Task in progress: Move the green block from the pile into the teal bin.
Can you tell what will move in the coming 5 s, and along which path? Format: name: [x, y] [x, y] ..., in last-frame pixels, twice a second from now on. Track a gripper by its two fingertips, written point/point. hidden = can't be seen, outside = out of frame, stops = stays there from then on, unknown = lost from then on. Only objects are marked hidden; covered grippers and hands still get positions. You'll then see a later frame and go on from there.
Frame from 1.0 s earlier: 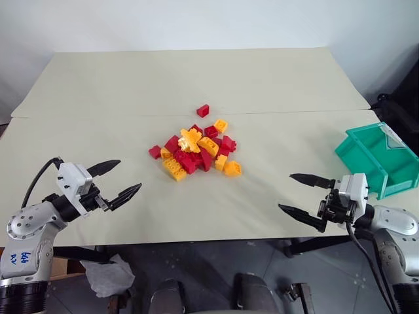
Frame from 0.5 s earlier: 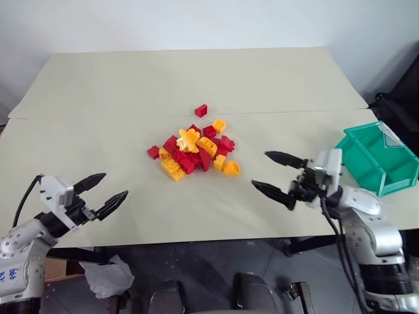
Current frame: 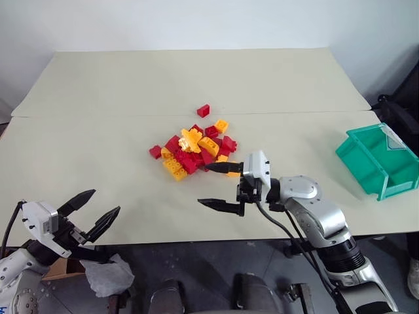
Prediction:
green block: hidden hidden [175, 139] [172, 137] [170, 137] [177, 136] [179, 136] [185, 135] [186, 134] [188, 135] [212, 122]
pile of red and yellow blocks: [196, 148] [194, 148] [194, 148] [189, 146] [187, 145] [194, 145] [196, 144] [200, 144] [201, 143] [200, 143] [209, 143]
left gripper: [96, 190]/[120, 207] [105, 189]/[128, 209] [117, 175]/[141, 194] [112, 175]/[137, 193] [101, 184]/[126, 200] [101, 174]/[126, 188] [127, 143]/[149, 161] [170, 116]/[187, 136] [180, 125]/[195, 142] [185, 130]/[196, 141] [211, 112]/[219, 132]
right gripper: [204, 166]/[197, 200] [196, 190]/[196, 194] [179, 149]/[179, 152] [186, 151]/[186, 153] [191, 165]/[191, 167] [266, 156]/[255, 179] [287, 158]/[269, 182] [295, 156]/[272, 180] [297, 156]/[272, 178] [294, 154]/[268, 176] [326, 164]/[295, 184]

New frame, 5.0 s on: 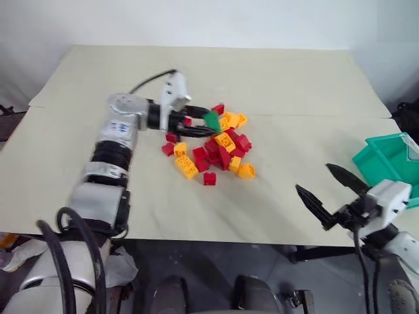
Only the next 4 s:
green block: [212, 122] [276, 172] [273, 170] [271, 167] [267, 165] [293, 161] [404, 144] hidden hidden
left gripper: [211, 112]/[219, 132] [279, 164]/[282, 185] [235, 163]/[241, 187] [191, 163]/[200, 189] [169, 161]/[180, 189] [189, 158]/[198, 188] [213, 149]/[225, 179] [180, 152]/[194, 179] [147, 156]/[162, 179]
right gripper: [326, 164]/[295, 184] [348, 181]/[312, 200] [323, 171]/[293, 188] [298, 161]/[273, 177] [278, 160]/[258, 172] [302, 158]/[286, 165] [405, 141]/[384, 150] [366, 145]/[345, 164] [327, 149]/[306, 177]

